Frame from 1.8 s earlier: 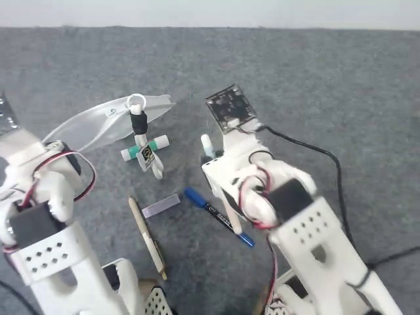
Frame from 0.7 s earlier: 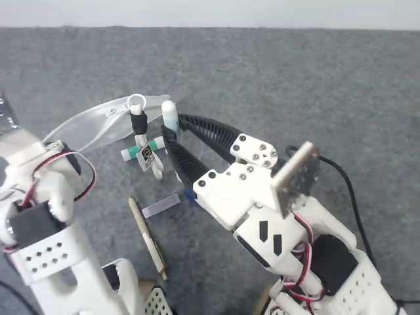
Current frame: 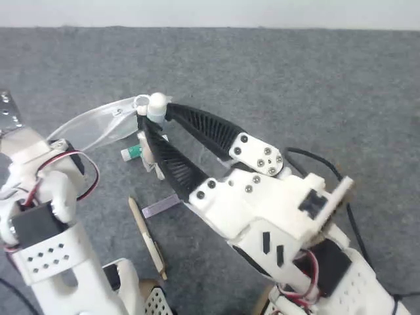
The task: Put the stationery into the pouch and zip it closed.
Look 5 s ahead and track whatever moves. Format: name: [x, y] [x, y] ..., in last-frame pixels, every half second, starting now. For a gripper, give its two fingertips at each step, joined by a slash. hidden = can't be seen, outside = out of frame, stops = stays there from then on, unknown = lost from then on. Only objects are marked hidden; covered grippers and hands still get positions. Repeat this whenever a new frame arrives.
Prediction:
translucent zip pouch: [110, 125] [110, 125] [112, 123] [114, 121] [116, 119] [117, 122] [117, 124] [117, 125] [112, 124] [103, 124] [100, 124]
pastel blue and pink pen: [152, 129] [128, 104] [121, 107] [113, 110] [106, 114] [108, 121] [111, 128] [112, 131] hidden hidden hidden
right gripper: [145, 119]/[167, 108] [108, 90]/[129, 79] [99, 96]/[116, 85] [90, 103]/[103, 91] [81, 110]/[90, 96] [92, 115]/[104, 95] [102, 121]/[117, 93] [133, 148]/[151, 117] [165, 169]/[188, 146] [178, 193]/[201, 170] [187, 206]/[207, 187]

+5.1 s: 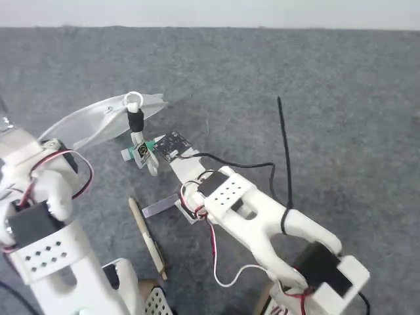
translucent zip pouch: [100, 124] [100, 124] [100, 124] [100, 124] [100, 124] [105, 124] [107, 124] [107, 124] [115, 125] [124, 126] [134, 128]
blue marker: hidden [214, 222] [215, 223] [217, 225] [215, 220] [211, 212] [199, 209] [180, 195] [159, 171] [137, 146] [116, 121]
left gripper: [49, 147]/[54, 146] [49, 147]/[54, 147] [49, 148]/[54, 147] [49, 148]/[54, 148] [49, 148]/[54, 148] [54, 147]/[59, 146] [56, 146]/[61, 145] [56, 146]/[61, 145] [64, 143]/[70, 142] [75, 139]/[80, 139] [86, 135]/[91, 135]
right gripper: [188, 207]/[209, 190] [194, 210]/[207, 199] [196, 210]/[206, 202] [195, 209]/[204, 202] [192, 203]/[201, 196] [188, 196]/[198, 188] [174, 199]/[187, 189] [152, 182]/[167, 169] [132, 159]/[149, 145] [113, 136]/[131, 121] [94, 113]/[113, 97]

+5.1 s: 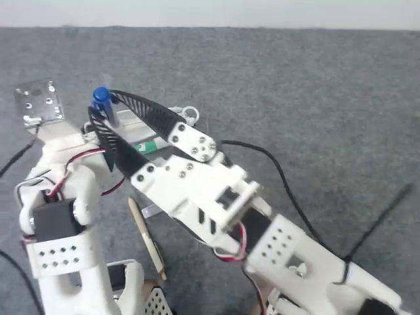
translucent zip pouch: [136, 128] [132, 128] [129, 127] [127, 127] [116, 128] [108, 127] [101, 126] [83, 123] stops
blue marker: [112, 116] [118, 119] [125, 121] [129, 126] [111, 133] hidden hidden hidden hidden [78, 137] [78, 137]
beige pen: [148, 238] [148, 238] [148, 238] [148, 238] [148, 238] [148, 238] [148, 238] [148, 238] [148, 238] [148, 238] [162, 239]
left gripper: [88, 135]/[93, 135] [84, 136]/[90, 136] [81, 138]/[86, 138] [78, 138]/[83, 138] [66, 142]/[72, 142] [57, 146]/[63, 145] [49, 149]/[55, 148] [35, 155]/[41, 153] stops
right gripper: [90, 108]/[110, 93] [93, 109]/[113, 88] [96, 109]/[117, 84] [96, 110]/[117, 82] [99, 131]/[117, 105] [115, 161]/[133, 136] [133, 191]/[153, 169] [146, 221]/[166, 201] [144, 230]/[164, 210] [141, 238]/[162, 218] [150, 236]/[166, 221]

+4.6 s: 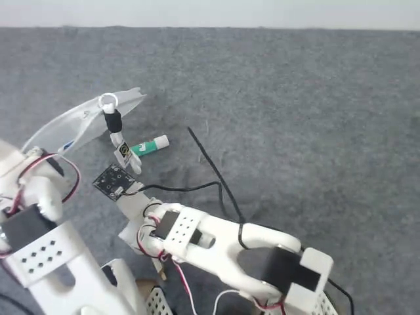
translucent zip pouch: [83, 123] [83, 123] [83, 123] [84, 122] [84, 122] [84, 122] [84, 122] [84, 122] [83, 120] [84, 119] [92, 122]
beige pen: [148, 238] [165, 239] [183, 240] [211, 219] [215, 205] [211, 203] [212, 204] [211, 210] [203, 217] [203, 226] [198, 226]
left gripper: [35, 155]/[41, 153] [35, 155]/[41, 153] [35, 155]/[41, 153] [37, 153]/[43, 151] [37, 153]/[43, 151] [37, 153]/[43, 151] [37, 153]/[43, 151] [37, 153]/[43, 151] [37, 153]/[43, 151] [38, 152]/[43, 150] [45, 148]/[50, 147]
right gripper: [140, 240]/[162, 220] [153, 235]/[167, 221] [165, 230]/[173, 222] [196, 207]/[204, 200] [199, 192]/[208, 185] [195, 192]/[212, 181] [195, 191]/[209, 182] [192, 194]/[201, 188] [182, 201]/[190, 194] [178, 210]/[186, 202] [170, 211]/[179, 202]

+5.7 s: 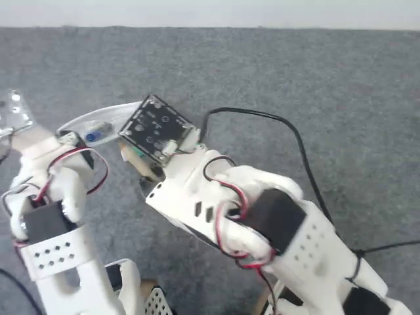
translucent zip pouch: [112, 125] [127, 123] [127, 123] [127, 123] [128, 123] [129, 123] [129, 122] [129, 122] [129, 122] [128, 123] [116, 124]
blue marker: [98, 133] [106, 133] [106, 133] [106, 132] [107, 132] [108, 132] [108, 132] [108, 131] [108, 131] [107, 132] [97, 135]
beige pen: [167, 191] [145, 161] [125, 116] [126, 119] [127, 123] [128, 127] [126, 128] [123, 129] [123, 129] [121, 130] [110, 132]
left gripper: [66, 140]/[71, 139] [84, 135]/[89, 135] [84, 135]/[89, 135] [85, 136]/[90, 135] [86, 136]/[91, 135] [87, 136]/[92, 136] [87, 137]/[92, 136] [88, 137]/[93, 136] [88, 137]/[93, 136] [85, 138]/[91, 137] [70, 142]/[75, 142]
right gripper: [140, 181]/[153, 169] [123, 149]/[136, 137] [106, 98]/[120, 90] [110, 107]/[122, 98] [114, 116]/[125, 107] [119, 125]/[127, 115] [121, 126]/[132, 111] [122, 127]/[136, 107] [135, 127]/[150, 107] [156, 148]/[175, 129] [165, 168]/[187, 150]

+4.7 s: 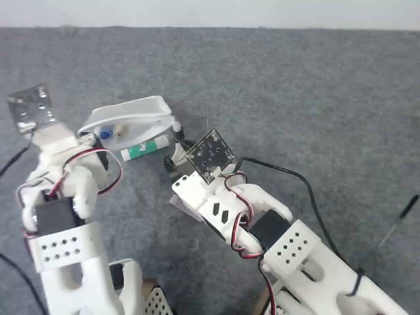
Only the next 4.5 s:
translucent zip pouch: [127, 123] [109, 125] [88, 128] [75, 132] [66, 135] [66, 135] [67, 134] [70, 133] [78, 129] [82, 127]
pastel blue and pink pen: [97, 131] [81, 136] [61, 138] [56, 140] hidden hidden hidden hidden hidden hidden
blue marker: [106, 133] [91, 136] [70, 139] [58, 144] [47, 148] [47, 148] [49, 148] [51, 147] [61, 143] [65, 142]
beige pen: [121, 130] [102, 133] [83, 135] [70, 139] [58, 142] [58, 142] [59, 142] [61, 140] [67, 137] [71, 135]
purple pencil lead case: [186, 208] hidden hidden hidden hidden [186, 215] [189, 217] [194, 219] [192, 217] hidden
left gripper: [84, 138]/[89, 138] [60, 145]/[66, 144] [51, 148]/[56, 146] [38, 154]/[43, 152] [30, 158]/[35, 156] [30, 158]/[35, 156] [32, 157]/[37, 155] [35, 154]/[41, 152] [48, 149]/[53, 147] [54, 147]/[59, 145]
right gripper: [165, 158]/[186, 140] [165, 175]/[188, 157] [168, 193]/[190, 175] [168, 198]/[188, 182] [169, 205]/[187, 190] [173, 212]/[185, 201] [177, 214]/[185, 205] [179, 214]/[187, 205] [177, 212]/[184, 203] [167, 221]/[175, 212]

